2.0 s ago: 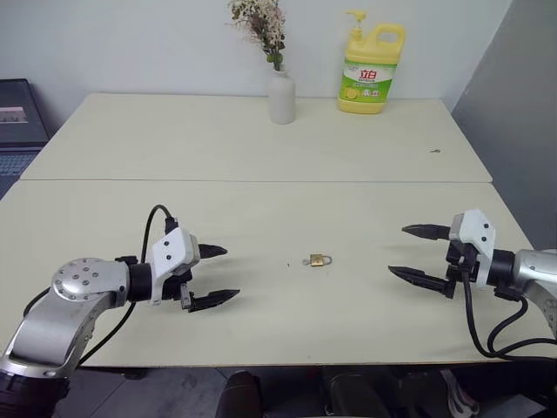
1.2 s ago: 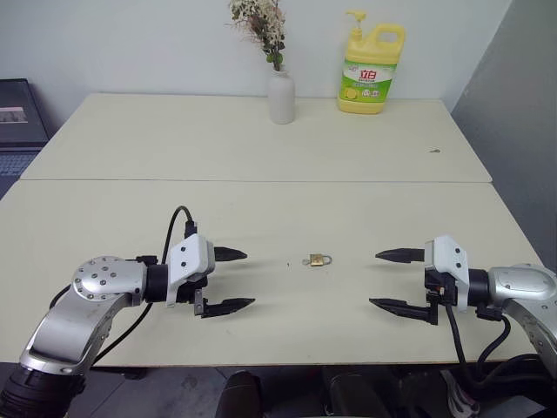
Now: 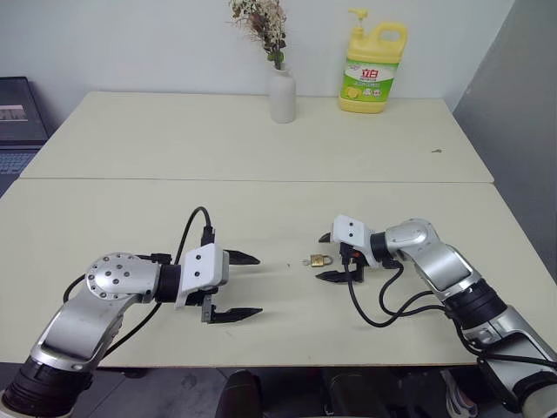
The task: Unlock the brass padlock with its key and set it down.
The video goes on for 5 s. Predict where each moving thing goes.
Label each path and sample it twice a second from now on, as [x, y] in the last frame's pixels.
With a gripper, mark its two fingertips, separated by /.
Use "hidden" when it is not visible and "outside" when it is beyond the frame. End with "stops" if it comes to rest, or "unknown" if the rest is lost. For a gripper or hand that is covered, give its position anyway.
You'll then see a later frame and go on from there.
brass padlock: [319, 259] [318, 260] [329, 239] [341, 218] [343, 208] [332, 210] [329, 210] [329, 210] [328, 209] [328, 210] [326, 215]
small silver key: [306, 262] [305, 261] [316, 240] [327, 218] [327, 208] [317, 211] [313, 211] [313, 211] [313, 211] [312, 212] [310, 216]
left gripper: [260, 262]/[263, 309] [259, 264]/[262, 312] [273, 237]/[280, 279] [287, 211]/[298, 246] [305, 195]/[317, 227] [308, 196]/[320, 224] [315, 209]/[319, 212] [315, 209]/[319, 212] [315, 209]/[319, 212] [315, 210]/[318, 213] [313, 215]/[315, 218]
right gripper: [318, 241]/[315, 276] [312, 254]/[312, 267] [325, 232]/[324, 246] [337, 210]/[336, 225] [339, 199]/[338, 215] [329, 201]/[327, 218] [326, 201]/[324, 219] [325, 201]/[323, 218] [325, 201]/[323, 218] [324, 201]/[322, 219] [321, 206]/[319, 223]

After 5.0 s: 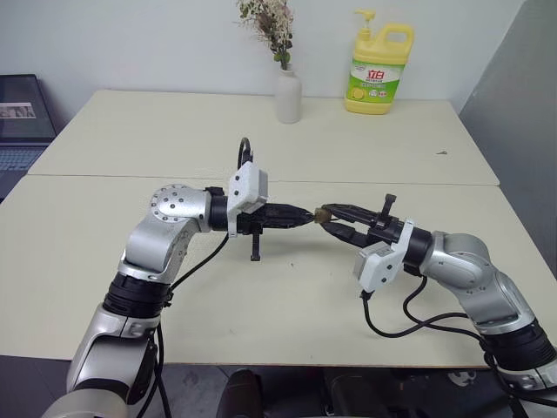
brass padlock: [326, 215] [326, 214] [327, 213] [326, 211] [325, 211] [325, 211] [324, 210] [324, 213] [325, 219] [323, 223] [321, 226]
left gripper: [313, 215]/[315, 218] [313, 213]/[317, 224] [313, 211]/[318, 234] [313, 204]/[321, 225] [318, 201]/[325, 222] [325, 208]/[330, 216] [325, 210]/[329, 215] [324, 212]/[328, 218] [325, 219]/[329, 226] [323, 223]/[327, 230] [322, 226]/[326, 233]
right gripper: [321, 206]/[319, 223] [321, 205]/[320, 222] [323, 204]/[320, 220] [321, 201]/[319, 219] [320, 201]/[319, 219] [320, 202]/[320, 222] [336, 205]/[332, 231] [352, 210]/[346, 236] [338, 216]/[338, 220] [338, 218]/[338, 222] [332, 227]/[332, 231]

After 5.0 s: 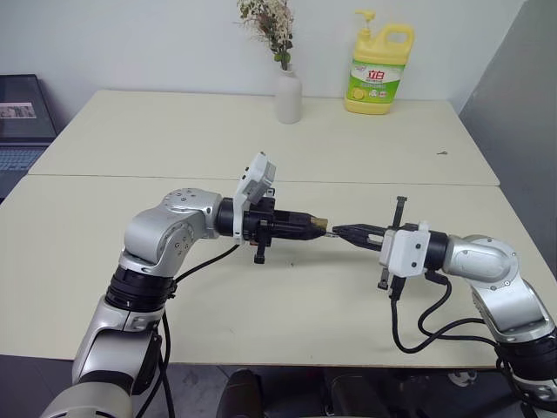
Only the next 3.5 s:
brass padlock: [321, 226] [321, 227] [321, 227] [317, 233] [314, 245] [307, 261] stops
left gripper: [322, 226]/[326, 233] [322, 226]/[326, 233] [322, 226]/[326, 233] [318, 231]/[322, 237] [315, 242]/[319, 247] [310, 258]/[313, 262] [307, 253]/[319, 263] [260, 223]/[272, 245]
right gripper: [332, 227]/[332, 231] [332, 229]/[332, 233] [331, 233]/[332, 238] [351, 234]/[349, 250] [359, 233]/[353, 271] [346, 250]/[340, 298] stops

